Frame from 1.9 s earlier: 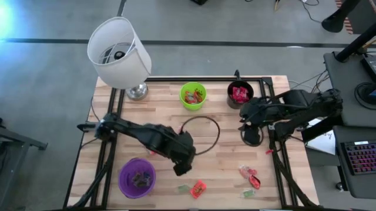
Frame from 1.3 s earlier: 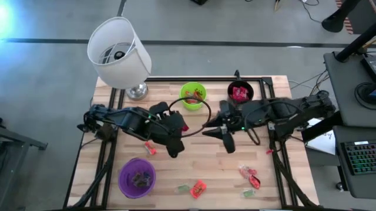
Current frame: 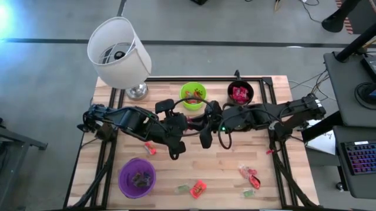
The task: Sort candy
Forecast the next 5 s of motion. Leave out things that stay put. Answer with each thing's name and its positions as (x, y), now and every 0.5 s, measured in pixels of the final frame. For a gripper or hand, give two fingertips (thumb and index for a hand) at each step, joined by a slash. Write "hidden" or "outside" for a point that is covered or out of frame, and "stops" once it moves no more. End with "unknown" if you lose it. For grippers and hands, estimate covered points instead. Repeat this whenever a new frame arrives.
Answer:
bright pink wrapped candy: (189, 123) (189, 122) (190, 120) (190, 119) (190, 117) (189, 116) (188, 114) (188, 112) (189, 110) stops
robot's left gripper: (187, 122)/(187, 122) (187, 120)/(187, 120) (187, 118)/(187, 120) (186, 113)/(187, 117) (186, 112)/(187, 114) (186, 112)/(186, 113) (184, 111)/(184, 111) (181, 108)/(181, 108) (185, 108)/(186, 108) stops
robot's right gripper: (188, 125)/(189, 122) (188, 124)/(188, 124) (188, 124)/(188, 124) (190, 123)/(190, 123) (188, 121)/(188, 121) (188, 120)/(189, 117) (186, 120)/(188, 115) (189, 116)/(192, 109) (187, 111)/(191, 106) (187, 110)/(190, 106) (188, 108)/(188, 107)

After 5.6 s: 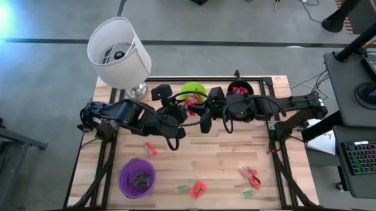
bright pink wrapped candy: (190, 110) (199, 108) (209, 103) hidden (240, 96) (240, 97) (239, 95) stops
robot's left gripper: (185, 98)/(186, 104) (177, 93)/(180, 100) (164, 90)/(167, 96) (164, 90)/(167, 97) (164, 90)/(167, 97) (165, 92)/(167, 98) (165, 91)/(167, 97) (165, 97)/(167, 104) (161, 94)/(162, 101) (161, 94)/(162, 101) (161, 97)/(162, 104)
robot's right gripper: (189, 108)/(189, 108) (196, 106)/(196, 106) (214, 97)/(214, 97) (231, 84)/(231, 84) (238, 89)/(238, 89) (238, 91)/(239, 90) (240, 92)/(244, 88) (247, 109)/(251, 106) (250, 128)/(255, 125) (254, 155)/(257, 151) (255, 166)/(259, 163)

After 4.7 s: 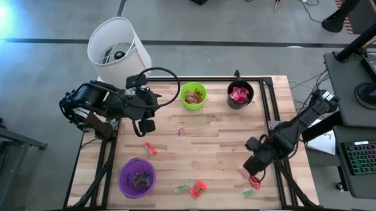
mauve wrapped candy: hidden hidden hidden hidden hidden hidden hidden (210, 140) (204, 140) (213, 133) (233, 123)
robot's left gripper: (161, 96)/(163, 103) (161, 97)/(162, 104) (161, 96)/(162, 103) (161, 96)/(162, 103) (161, 96)/(162, 103) (159, 95)/(160, 102) (151, 99)/(152, 106) (152, 126)/(152, 132) (161, 129)/(162, 137) (193, 133)/(192, 143) (216, 149)/(215, 158)
robot's right gripper: (252, 164)/(255, 160) (253, 171)/(258, 166) (251, 173)/(256, 168) (251, 173)/(256, 168) (254, 172)/(254, 171) (245, 168)/(245, 168) (225, 160)/(226, 160) (211, 143)/(211, 143) (205, 142)/(205, 142) (206, 136)/(206, 136) (231, 123)/(231, 123)

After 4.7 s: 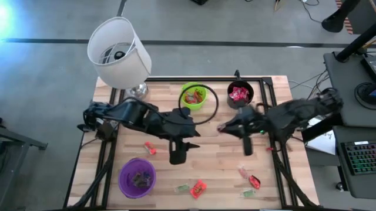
mauve wrapped candy: (221, 128) (238, 121) (241, 119) (236, 124) (224, 137) (224, 139) (222, 138) (222, 135) (222, 135) (222, 134) (211, 138)
person's hand: outside outside outside outside outside outside (32, 181)/(37, 178) (29, 154)/(36, 154) (35, 105)/(43, 106) (28, 98)/(36, 101) (15, 92)/(23, 93)
robot's left gripper: (199, 136)/(199, 146) (229, 158)/(228, 168) (249, 163)/(247, 174) (216, 137)/(217, 146) (219, 136)/(220, 146) (222, 135)/(223, 144) (223, 135)/(223, 145) (223, 132)/(223, 142) (224, 132)/(224, 140) (224, 135)/(224, 137) (223, 135)/(223, 137)
robot's right gripper: (217, 130)/(217, 129) (236, 121)/(236, 121) (238, 120)/(238, 120) (231, 125)/(231, 125) (222, 138)/(222, 137) (221, 141)/(221, 141) (220, 140)/(220, 140) (219, 138)/(219, 137) (218, 137)/(218, 137) (218, 137)/(218, 137) (219, 141)/(217, 135)

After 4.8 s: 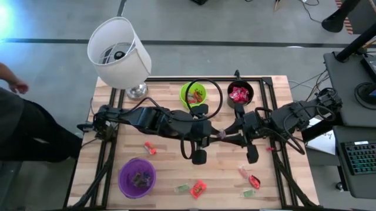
mauve wrapped candy: (222, 135) (196, 143) (172, 159) hidden hidden hidden (140, 177) stops
robot's left gripper: (224, 135)/(224, 137) (202, 137)/(202, 139) (166, 160)/(166, 162) (151, 170)/(150, 171) (137, 174)/(137, 175) (135, 172)/(134, 178) (159, 145)/(160, 152) (164, 137)/(165, 145) (162, 136)/(161, 143) (149, 127)/(149, 134) (148, 127)/(148, 134)
robot's right gripper: (218, 139)/(218, 136) (228, 137)/(225, 127) (230, 137)/(228, 128) (229, 137)/(227, 129) (229, 138)/(228, 130) (231, 139)/(229, 131) (232, 150)/(231, 142) (235, 156)/(238, 149) (235, 162)/(241, 158) (240, 170)/(245, 166) (242, 175)/(248, 171)

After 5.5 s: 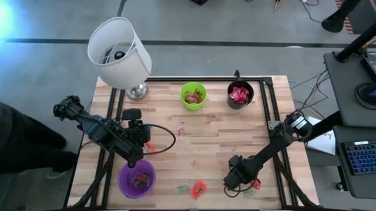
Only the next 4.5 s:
pale pink candy in clear wrapper: hidden hidden (202, 154) (188, 144) (182, 140) stops
robot's left gripper: (149, 127)/(149, 134) (149, 127)/(149, 134) (147, 132)/(149, 141) (165, 137)/(168, 146) (174, 131)/(177, 141) (178, 130)/(181, 139) (181, 133)/(183, 139) (182, 137)/(182, 137) stops
robot's right gripper: (244, 177)/(246, 176) (236, 176)/(236, 175) (209, 159)/(209, 159) (187, 145)/(187, 145) (182, 142)/(182, 142) (182, 140)/(182, 140) (182, 140)/(182, 140) (182, 144)/(182, 143) stops

